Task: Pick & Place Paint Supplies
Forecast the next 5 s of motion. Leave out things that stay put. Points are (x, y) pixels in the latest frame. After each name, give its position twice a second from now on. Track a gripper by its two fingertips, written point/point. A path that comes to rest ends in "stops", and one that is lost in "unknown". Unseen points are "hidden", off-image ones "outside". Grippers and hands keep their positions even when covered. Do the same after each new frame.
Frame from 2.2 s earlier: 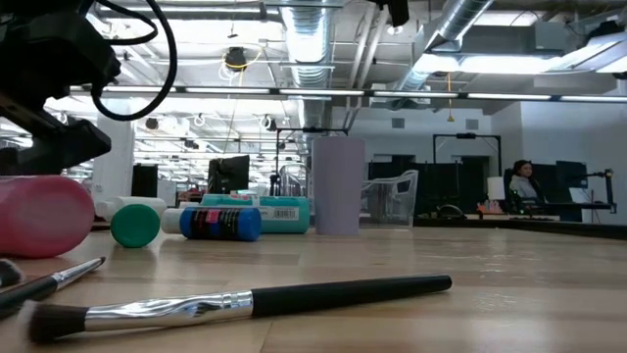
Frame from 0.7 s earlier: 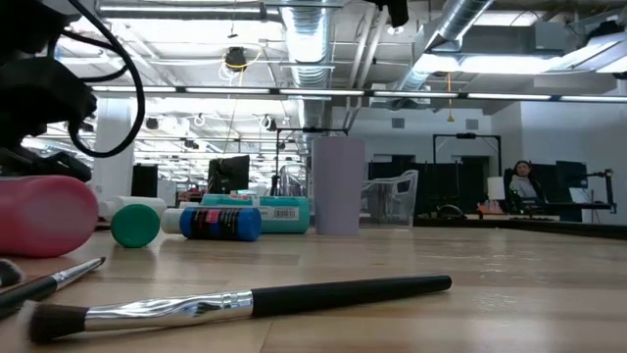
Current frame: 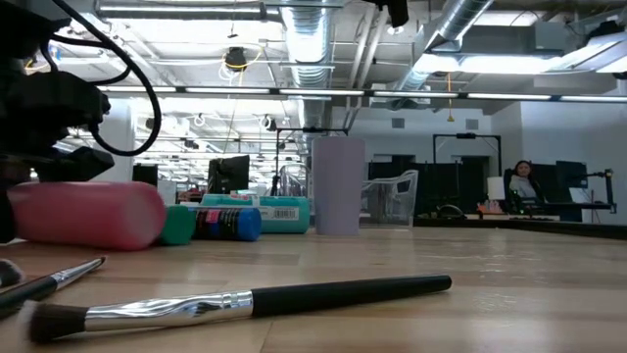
pink paint bottle: (78, 214) (59, 208) (71, 126) (80, 91) (108, 50) (142, 47) (190, 27) (203, 24) (202, 23) (204, 5) hidden
green paint bottle: (157, 225) (168, 224) (134, 225) (152, 224) (154, 224) (140, 224) (153, 224) (147, 224) (142, 225) (155, 224) (151, 224)
robot's left gripper: (52, 252)/outside (11, 235)/outside (29, 170)/outside (38, 143)/outside (78, 92)/(18, 36) (115, 104)/(72, 59) (171, 76)/(144, 31) (180, 67)/(154, 22) (179, 67)/(153, 21) (199, 42)/outside (208, 29)/outside
robot's right gripper: outside outside outside outside outside outside/(245, 29) outside/(259, 50) outside/(259, 51) outside/(260, 40) outside/(246, 22) outside/(238, 10)

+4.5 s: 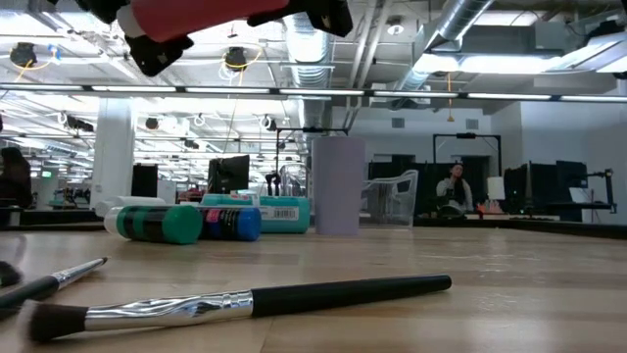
robot's left gripper: (199, 42)/outside (208, 29)/outside (194, 23)/outside outside outside outside outside outside outside outside outside
robot's right gripper: outside/(246, 22) outside/(238, 10) outside outside outside outside outside outside outside outside outside

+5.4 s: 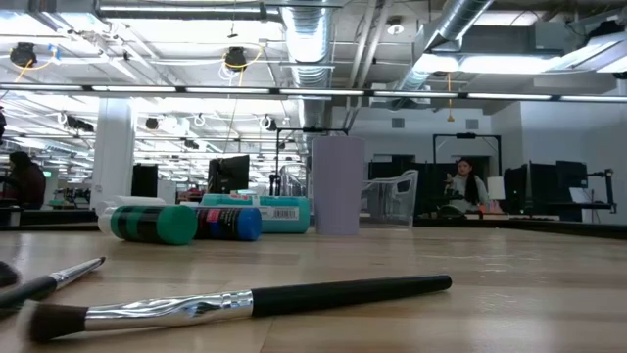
pink paint bottle: hidden hidden hidden hidden (285, 15) (299, 49) (321, 105) (321, 136) (318, 163) (314, 176) (312, 185)
robot's left gripper: outside outside outside outside outside (302, 26)/(314, 12) (315, 80)/(330, 73) (318, 111)/(334, 108) (316, 138)/(332, 135) (306, 154)/(322, 151) (311, 165)/(327, 163)

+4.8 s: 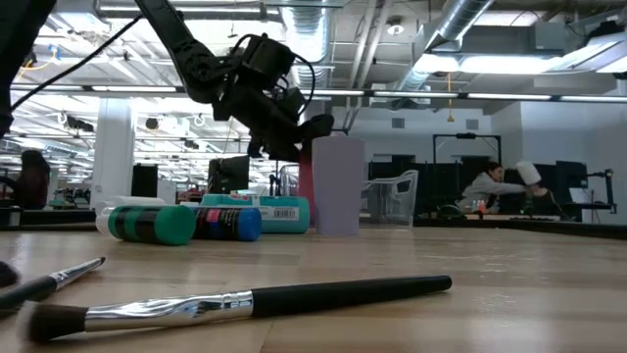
robot's left gripper: (310, 161)/(325, 158) (308, 162)/(329, 160) (306, 143)/(336, 137) (290, 99)/(319, 89) (282, 66)/(301, 40) (264, 66)/(275, 33) (250, 58)/(254, 18) (249, 55)/(252, 14) stops

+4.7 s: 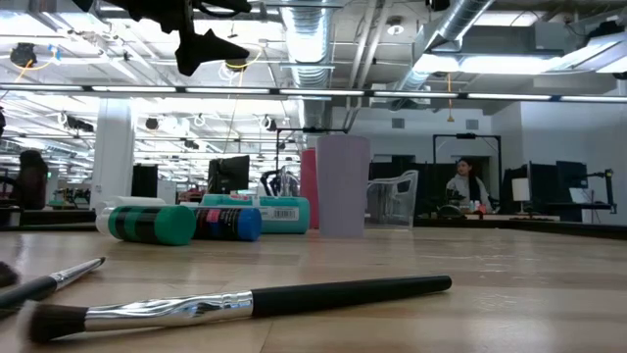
large black-handled brush: (239, 304) (239, 304) (239, 304) (239, 304) (239, 304) (239, 304) (239, 304) (239, 304) (251, 300) (264, 293) (279, 288)
robot's left gripper: (249, 54)/(252, 11) (249, 54)/(251, 11) (245, 51)/(243, 4) (172, 61)/outside outside (120, 5)/outside (152, 211)/(33, 209) (179, 198)/(70, 199) (171, 283)/outside (203, 278)/(155, 319) (176, 307)/(152, 326)
robot's right gripper: outside outside outside/(392, 2) outside/(402, 90) (531, 120)/(427, 156) (522, 93)/(407, 139) (543, 144)/(413, 173) (505, 159)/(397, 183) (451, 164)/(375, 185) stops

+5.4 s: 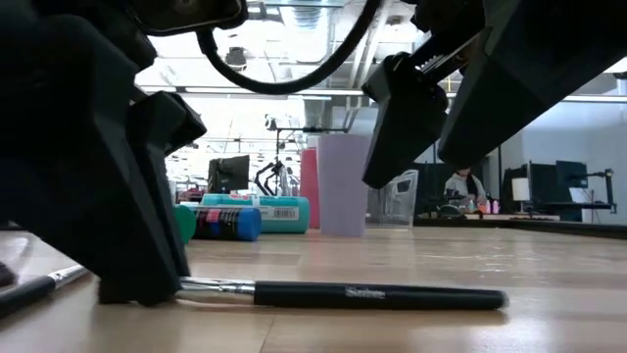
large black-handled brush: (300, 294) (319, 225) (354, 167) (362, 166) (364, 176) (387, 184) (372, 145) (317, 14) hidden hidden hidden
robot's left gripper: (143, 309)/(140, 311) (211, 253)/(210, 253) (279, 159)/(279, 158) (283, 170)/(283, 170) (258, 190)/(255, 186) (194, 226)/(170, 231) (212, 101)/(224, 83) (196, 50)/(203, 14) (262, 7)/outside outside outside
robot's right gripper: (438, 163)/(370, 185) (465, 162)/(388, 194) (428, 178)/(381, 201) (427, 200)/(413, 207) (439, 211)/(437, 212) (451, 220)/(449, 221) (442, 200)/(440, 201) outside outside outside outside

